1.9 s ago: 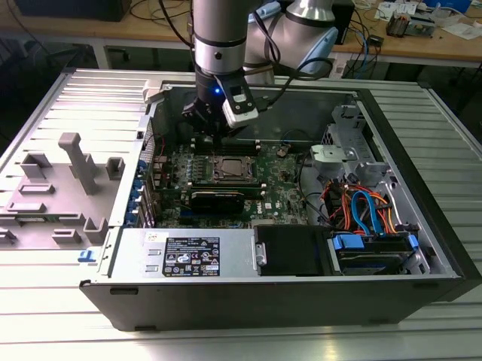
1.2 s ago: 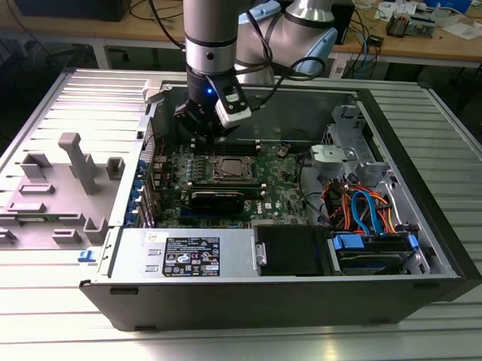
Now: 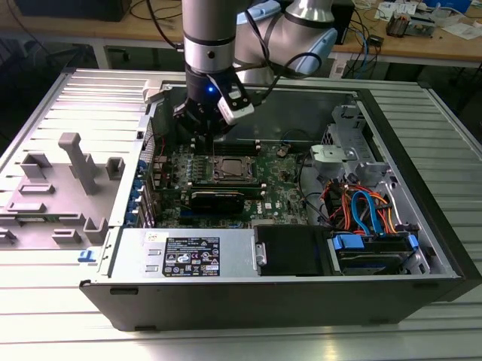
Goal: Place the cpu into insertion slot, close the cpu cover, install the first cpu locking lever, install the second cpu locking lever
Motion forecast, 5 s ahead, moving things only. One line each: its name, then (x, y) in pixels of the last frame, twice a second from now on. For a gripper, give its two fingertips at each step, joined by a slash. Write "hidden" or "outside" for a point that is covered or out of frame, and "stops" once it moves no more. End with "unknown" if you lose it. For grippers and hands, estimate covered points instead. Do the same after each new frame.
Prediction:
metal cpu locking lever: (213, 146) (213, 146) (213, 146) (213, 146) (213, 146) (213, 146) (213, 146) (214, 146) (215, 146) (217, 146) (223, 148)
gripper: (209, 147)/(209, 147) (209, 145)/(209, 145) (208, 143)/(208, 143) (208, 141)/(208, 141) (208, 140)/(208, 140) (208, 139)/(208, 139) (208, 139)/(208, 139) (209, 139)/(209, 139) (211, 139)/(211, 139) (214, 139)/(213, 139) (216, 139)/(216, 139)

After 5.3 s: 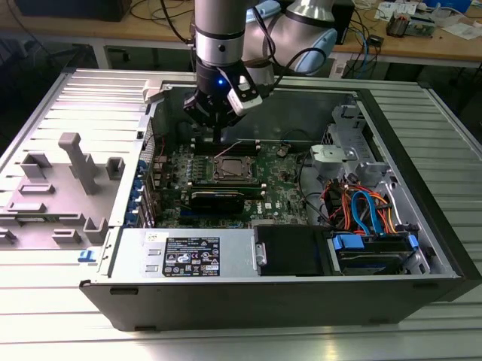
gripper: (217, 140)/(217, 140) (217, 141)/(217, 141) (218, 141)/(218, 141) (218, 141)/(218, 141) (219, 142)/(218, 142) (220, 142)/(220, 142) (222, 143)/(221, 143) (223, 144)/(223, 144) stops

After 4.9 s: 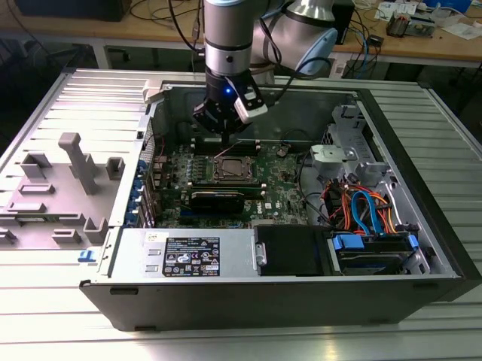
gripper: (225, 145)/(225, 145) (225, 145)/(225, 145) (229, 145)/(229, 145) (231, 146)/(231, 146) (232, 146)/(232, 146) (234, 147)/(234, 147) (236, 148)/(235, 148) (237, 149)/(236, 149) (238, 150)/(238, 150) stops

